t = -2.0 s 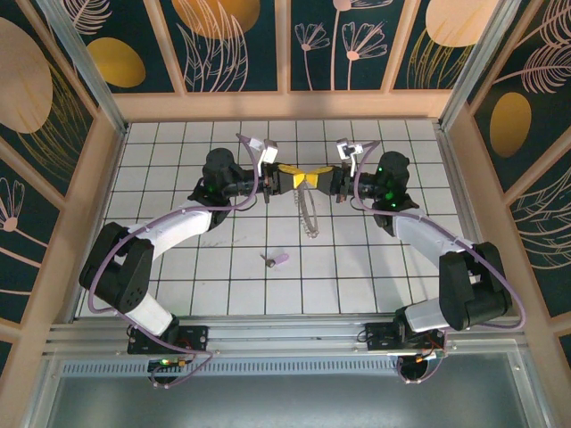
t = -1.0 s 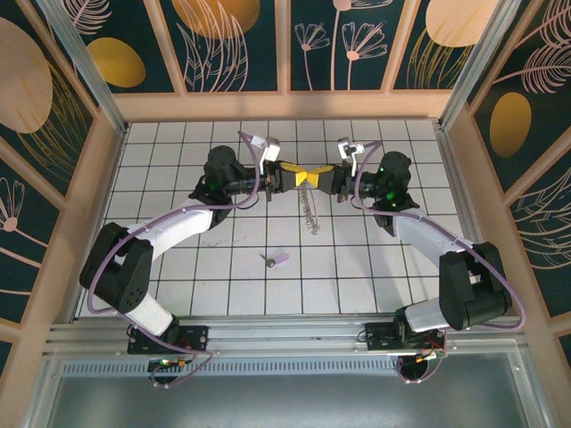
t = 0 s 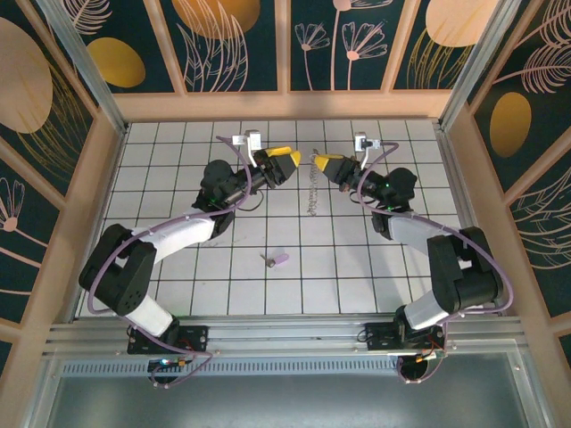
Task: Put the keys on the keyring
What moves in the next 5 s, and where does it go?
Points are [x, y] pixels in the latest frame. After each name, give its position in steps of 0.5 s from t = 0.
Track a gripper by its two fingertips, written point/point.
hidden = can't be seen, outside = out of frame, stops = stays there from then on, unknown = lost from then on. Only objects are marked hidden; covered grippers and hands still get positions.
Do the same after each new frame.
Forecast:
large metal keyring plate with small rings: [313, 183] [315, 179] [304, 185] [304, 184] [304, 184] [305, 184] [309, 183] [309, 182] [306, 187] [304, 192] [301, 192]
robot's left gripper: [291, 150]/[299, 153] [292, 152]/[297, 154] [297, 156]/[299, 158] [302, 154]/[304, 156] [306, 157]/[307, 159] [307, 158]/[307, 159] [308, 159]/[308, 159] [305, 158]/[305, 158] [304, 161]/[304, 161] [302, 170]/[302, 170] [299, 173]/[299, 173]
robot's right gripper: [317, 158]/[317, 158] [318, 153]/[318, 153] [314, 155]/[314, 155] [313, 156]/[313, 156] [312, 155]/[312, 155] [311, 156]/[311, 156] [318, 154]/[318, 153] [339, 155]/[341, 155] [339, 173]/[342, 174] stops

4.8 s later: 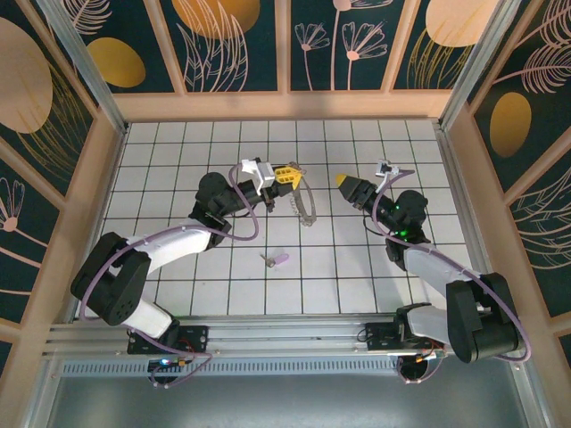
large metal keyring plate with small rings: [302, 194] [300, 188] [283, 168] [271, 161] [258, 158] [254, 157] [255, 158] stops
key with purple tag: [275, 260] [275, 260] [275, 260] [275, 260] hidden hidden [285, 266] [296, 253] stops
robot's left gripper: [300, 174]/[300, 174] [294, 168]/[295, 168] [277, 146]/[277, 146] [259, 138]/[259, 138] [239, 132]/[239, 132] [239, 132]/[240, 132] [241, 134]/[241, 134] [243, 134]/[243, 135] stops
robot's right gripper: [338, 175]/[342, 176] [337, 181]/[341, 182] [310, 216]/[316, 216] [278, 240]/[287, 237] [265, 255]/[273, 249] [268, 261]/[276, 255] [271, 256]/[273, 254] [306, 237]/[307, 237] [301, 240]/[309, 238] [298, 248]/[305, 246] [296, 246]/[301, 243]

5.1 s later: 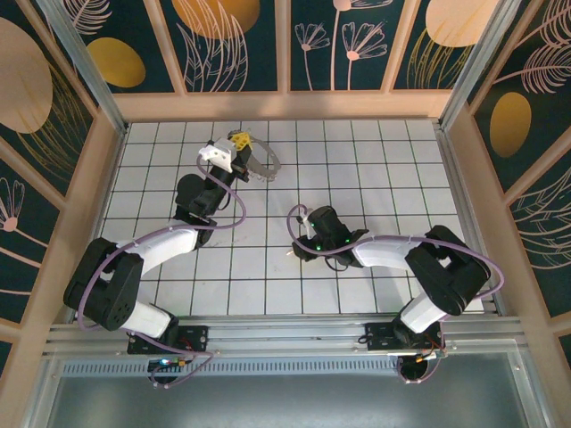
large metal keyring plate with small rings: [260, 158] [259, 157] [260, 159] [260, 160] [260, 160] [261, 160] [263, 160] [269, 162] [289, 176] [301, 188] [306, 191]
key with purple tag: [299, 251] [299, 250] [299, 250] [299, 250] [298, 251] [301, 243] [306, 229] [316, 213] [331, 196] [330, 188] [324, 184]
robot's left gripper: [247, 134]/[247, 134] [248, 133]/[248, 133] [248, 133]/[248, 133] [248, 133]/[248, 133] [248, 133]/[248, 133] [249, 133]/[249, 133] [249, 134]/[249, 134] [258, 138]/[258, 139] [284, 152]/[284, 152] [301, 168]/[301, 169] [306, 169]/[306, 170]
robot's right gripper: [296, 246]/[301, 244] [299, 245]/[300, 244] [300, 242]/[300, 242] [296, 243]/[304, 239] [297, 245]/[304, 242] [298, 244]/[301, 243] [302, 231]/[302, 231] [318, 211]/[318, 210] [338, 186]/[339, 186] [333, 180]/[334, 180] [328, 177]/[328, 177]

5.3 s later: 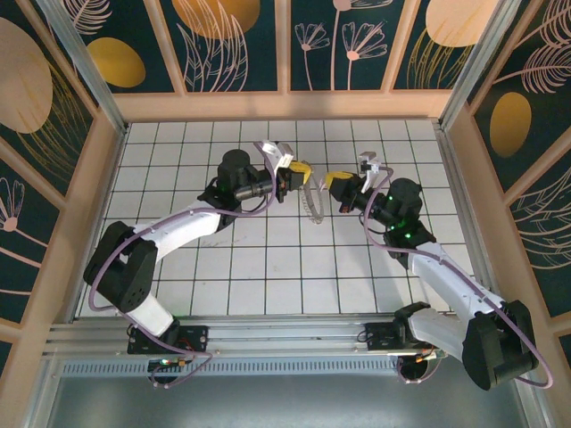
large metal keyring plate with small rings: [312, 193] [319, 199] [316, 197] [316, 197] [318, 196] [317, 198] [316, 202] [315, 204] [312, 214] [309, 224] [306, 232]
key with purple tag: [323, 183] [320, 181] [319, 180] [320, 181] [321, 181] [321, 183] [321, 186] [323, 190] [330, 198] [338, 206] [345, 215]
robot's left gripper: [310, 170]/[310, 170] [315, 176]/[315, 176] [316, 177]/[316, 177] [316, 175]/[316, 175] [317, 175]/[317, 175] [316, 175]/[317, 175] [315, 177]/[315, 177] [316, 174]/[316, 174] [315, 167]/[315, 168] [298, 158]/[304, 164] [290, 186]/[298, 192]
robot's right gripper: [328, 176]/[328, 175] [324, 174]/[324, 174] [323, 173]/[323, 173] [322, 175]/[323, 174] [325, 174]/[325, 174] [326, 175]/[326, 175] [325, 180]/[325, 180] [323, 185]/[323, 185] [326, 185]/[326, 185] [335, 188]/[336, 188] [349, 210]/[350, 210]

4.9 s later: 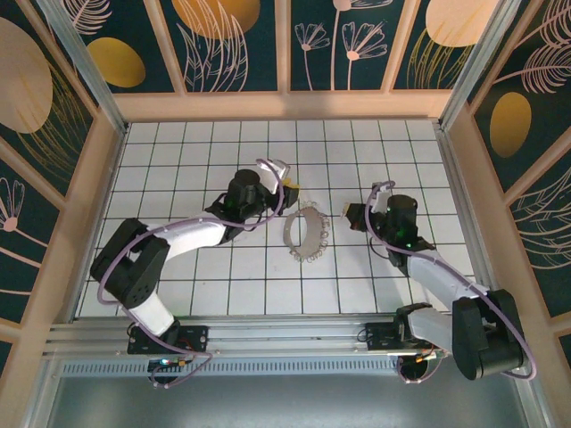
key with purple tag: [344, 212] [348, 224] [352, 235] [352, 244] stops
robot's left gripper: [290, 181]/[298, 186] [289, 206]/[296, 213] [289, 205]/[296, 211] [285, 183]/[294, 187] [266, 174]/[277, 175] [279, 181]/[287, 185] [285, 200]/[293, 204] [262, 178]/[273, 180] stops
robot's right gripper: [348, 206]/[348, 206] [350, 212]/[350, 212] [355, 224]/[355, 224] [352, 233]/[360, 237] [321, 209]/[330, 211] [314, 207]/[324, 209] [314, 207]/[323, 209] [296, 212]/[304, 215] [292, 208]/[300, 212] [294, 206]/[301, 210] [299, 202]/[307, 205]

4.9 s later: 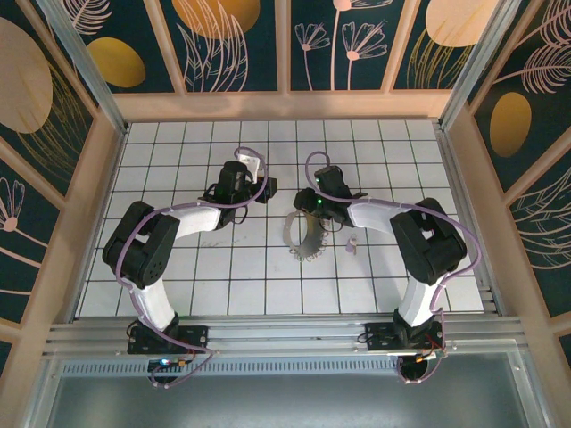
robot's left gripper: [265, 179]/[275, 181] [265, 179]/[275, 181] [265, 180]/[275, 182] [266, 181]/[276, 183] [264, 180]/[274, 182] [256, 169]/[267, 170] stops
robot's right gripper: [298, 201]/[306, 205] [299, 206]/[306, 208] [297, 203]/[304, 205] [294, 201]/[301, 202] [293, 200]/[300, 201] [289, 197]/[296, 197] [288, 201]/[295, 200] [287, 201]/[295, 201] [287, 203]/[296, 202] stops

